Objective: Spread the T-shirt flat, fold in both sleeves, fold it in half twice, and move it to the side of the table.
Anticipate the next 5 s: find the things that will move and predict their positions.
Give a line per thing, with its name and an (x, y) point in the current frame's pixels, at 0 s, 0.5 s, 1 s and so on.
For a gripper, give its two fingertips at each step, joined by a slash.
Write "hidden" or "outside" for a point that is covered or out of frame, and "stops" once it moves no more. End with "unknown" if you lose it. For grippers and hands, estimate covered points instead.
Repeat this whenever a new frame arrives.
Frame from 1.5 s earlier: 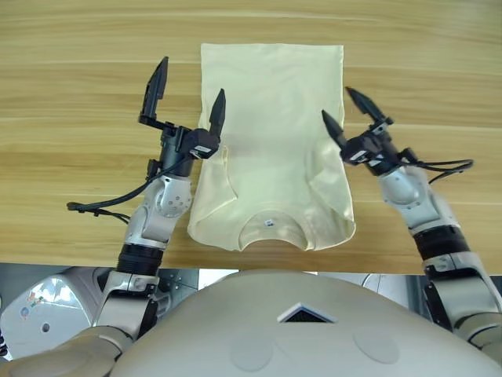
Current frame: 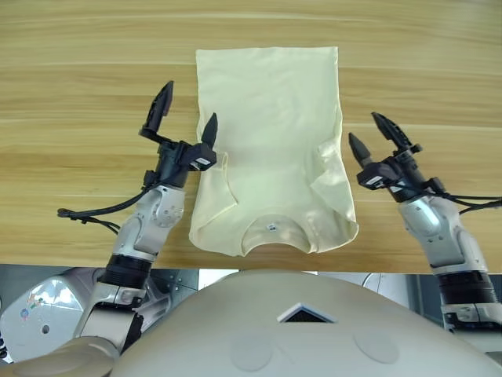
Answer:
left gripper: (173, 80)/(215, 112) (184, 94)/(220, 126) (195, 107)/(225, 140) (201, 115)/(228, 148) (201, 115)/(227, 148) (201, 112)/(227, 146) (59, 78)/(125, 115) (136, 141)/(167, 173) (214, 203)/(210, 230) (212, 220)/(209, 225) (205, 217)/(202, 221)
right gripper: (350, 132)/(372, 112) (346, 141)/(368, 122) (343, 151)/(363, 132) (337, 159)/(357, 141) (330, 165)/(347, 147) (347, 133)/(379, 114) (418, 170)/(442, 151) (396, 192)/(412, 172) (373, 213)/(383, 194) (369, 211)/(377, 191) (360, 223)/(364, 202)

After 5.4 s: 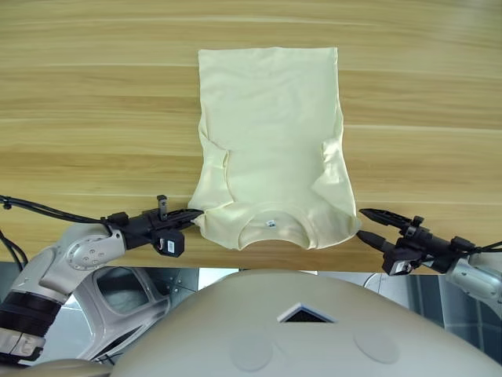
pale yellow T-shirt: (271, 149) (271, 149) (271, 149) (271, 149) (275, 164) (275, 134) (273, 98) (271, 94) (282, 115) (294, 137) (322, 136)
left gripper: (204, 212)/(201, 216) (205, 211)/(202, 215) (205, 209)/(202, 213) (204, 210)/(201, 213) (208, 227)/(205, 232) (205, 143)/(206, 150) (198, 51)/(203, 58) (177, 34)/(187, 35) (137, 29)/(162, 24) (97, 24)/(137, 14) (226, 72)/(251, 86)
right gripper: (355, 232)/(359, 210) (350, 227)/(351, 213) (345, 223)/(342, 216) (345, 222)/(343, 217) (353, 236)/(350, 230) (351, 149)/(350, 140) (345, 56)/(347, 47) (334, 57)/(339, 51) (308, 112)/(310, 98) (282, 167)/(282, 145) (363, 89)/(392, 73)

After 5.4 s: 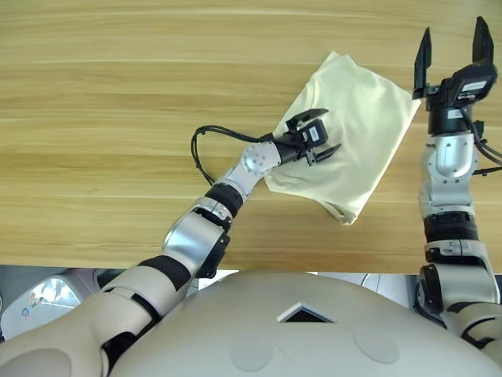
pale yellow T-shirt: (345, 136) (301, 138) (276, 141) (276, 142) (268, 134) (262, 124) stops
left gripper: (329, 111)/(341, 144) (275, 115)/(296, 143) (248, 105)/(280, 130) (234, 70)/(281, 91) (119, 28)/(177, 40) (119, 68)/(159, 92) (165, 123)/(178, 152) (210, 149)/(208, 178) (211, 159)/(208, 188) (221, 172)/(216, 200) (230, 168)/(225, 197)
right gripper: (428, 27)/(480, 16) (412, 41)/(459, 30) (396, 82)/(436, 67) (374, 139)/(402, 117) (327, 100)/(340, 70) (342, 108)/(361, 81) (338, 165)/(350, 142) (323, 188)/(328, 166) (319, 184)/(323, 161) stops

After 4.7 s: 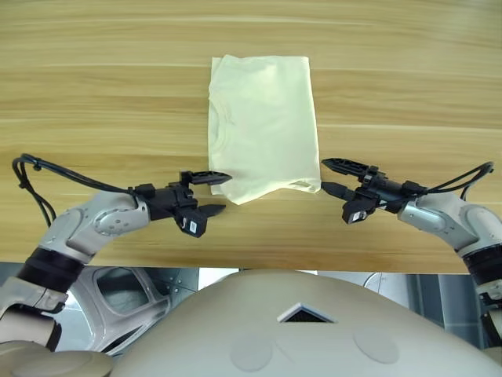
pale yellow T-shirt: (263, 126) (263, 126) (263, 126) (263, 127) (264, 127) (264, 128) (264, 151) (261, 154) (262, 136) (264, 123) (262, 123)
left gripper: (233, 177)/(227, 206) (228, 162)/(224, 192) (228, 160)/(224, 185) (228, 166)/(225, 184) (228, 170)/(225, 182) (228, 174)/(225, 181) (230, 192)/(225, 200) (231, 181)/(226, 191) (215, 130)/(220, 138) (206, 115)/(218, 123) (138, 93)/(173, 94)
right gripper: (318, 184)/(322, 161) (317, 182)/(320, 159) (314, 179)/(315, 155) (312, 177)/(311, 157) (311, 177)/(309, 164) (311, 176)/(308, 171) (320, 189)/(316, 184) (320, 165)/(314, 152) (308, 109)/(308, 96) (294, 82)/(300, 64) (293, 55)/(319, 30)

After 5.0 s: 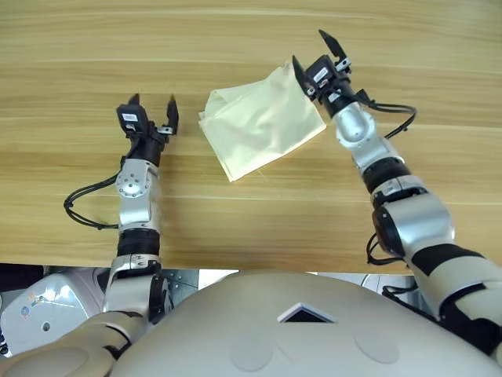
pale yellow T-shirt: (262, 123) (268, 108) (272, 100) (272, 102) (270, 123) (273, 146) (277, 162) (278, 169) (275, 167) (277, 161) (278, 150)
left gripper: (138, 93)/(173, 94) (158, 79)/(194, 81) (170, 70)/(206, 74) (172, 74)/(207, 77) (173, 74)/(209, 77) (201, 96)/(231, 108) (247, 136)/(265, 161) (270, 156)/(282, 189) (262, 151)/(277, 183) (252, 142)/(270, 172) (164, 85)/(199, 100)
right gripper: (293, 55)/(319, 30) (287, 65)/(311, 40) (282, 49)/(306, 27) (287, 57)/(312, 36) (290, 95)/(313, 73) (293, 106)/(316, 83) (301, 103)/(324, 81) (310, 93)/(335, 70) (307, 98)/(331, 75) (302, 107)/(327, 86) (280, 112)/(305, 93)

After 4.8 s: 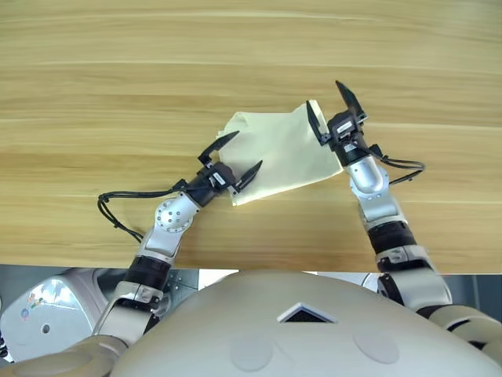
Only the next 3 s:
pale yellow T-shirt: (280, 152) (276, 146) (431, 115) (450, 130) stops
left gripper: (240, 130)/(263, 160) (49, 17)/(104, 9) (24, 56)/(67, 37) (35, 121)/(69, 98) (118, 93)/(154, 86) (212, 85)/(245, 93) (209, 93)/(240, 98)
right gripper: (307, 100)/(336, 80) (240, 131)/(260, 113) (427, 104)/(441, 83) (432, 95)/(447, 75) (261, 80)/(287, 67) (304, 81)/(337, 75) (310, 88)/(349, 81)

